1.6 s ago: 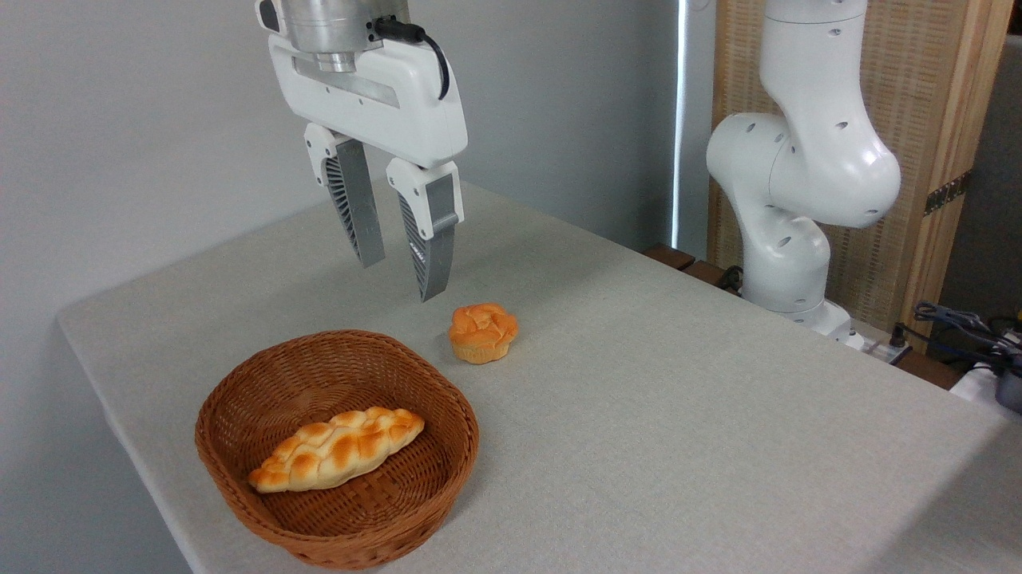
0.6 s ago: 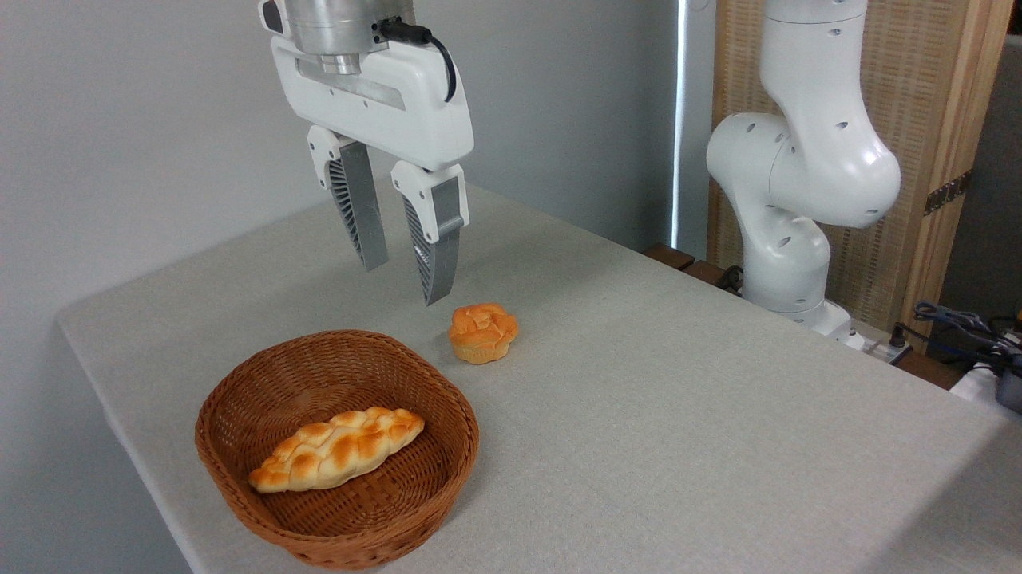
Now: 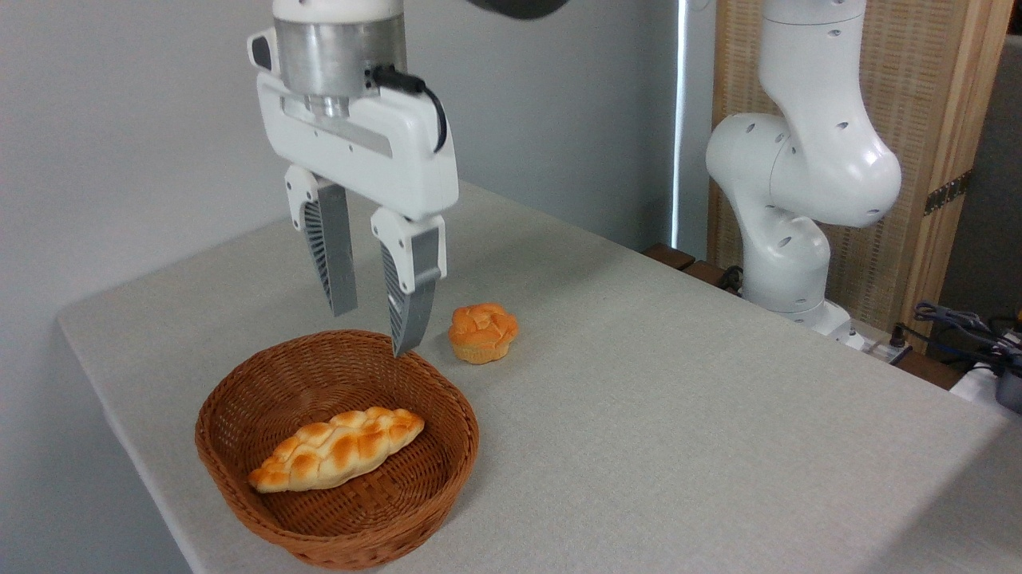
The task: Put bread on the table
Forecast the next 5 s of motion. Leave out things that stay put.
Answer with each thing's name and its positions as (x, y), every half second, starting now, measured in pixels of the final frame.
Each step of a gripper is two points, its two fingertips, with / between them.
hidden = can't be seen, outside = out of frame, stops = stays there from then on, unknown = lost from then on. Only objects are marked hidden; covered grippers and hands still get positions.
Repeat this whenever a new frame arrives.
long braided bread loaf: (337, 448) (337, 448) (337, 448) (337, 448) (337, 448) (337, 450) (336, 450) (336, 451) (333, 443) (327, 424) (367, 368)
robot gripper: (345, 312)/(406, 352) (336, 344)/(390, 388) (326, 376)/(374, 423) (343, 399)/(382, 450) (347, 407)/(378, 458) (337, 427)/(367, 475) (338, 430)/(364, 470) (338, 432)/(360, 465) (336, 425)/(355, 454) (331, 403)/(350, 432) (367, 343)/(392, 372)

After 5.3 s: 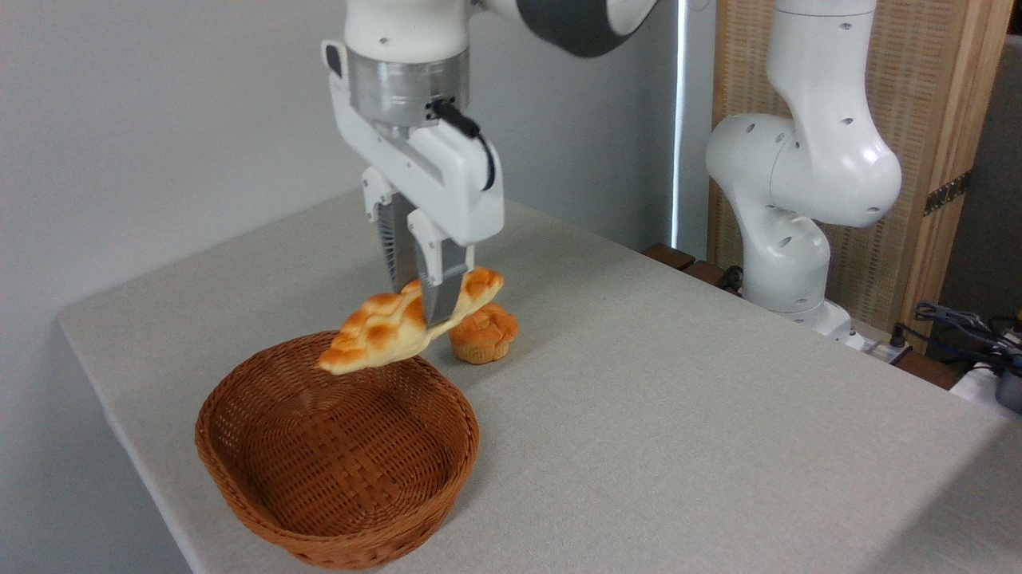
long braided bread loaf: (409, 322) (484, 330) (525, 349) (535, 354) (544, 360) (554, 368) (572, 386) stops
robot gripper: (410, 295)/(438, 324) (482, 305)/(509, 330) (525, 328)/(556, 354) (532, 334)/(562, 358) (537, 339)/(569, 364) (536, 339)/(577, 371) (521, 328)/(571, 369) (476, 305)/(526, 347) (398, 275)/(450, 315) (352, 260)/(406, 298) (361, 267)/(416, 302)

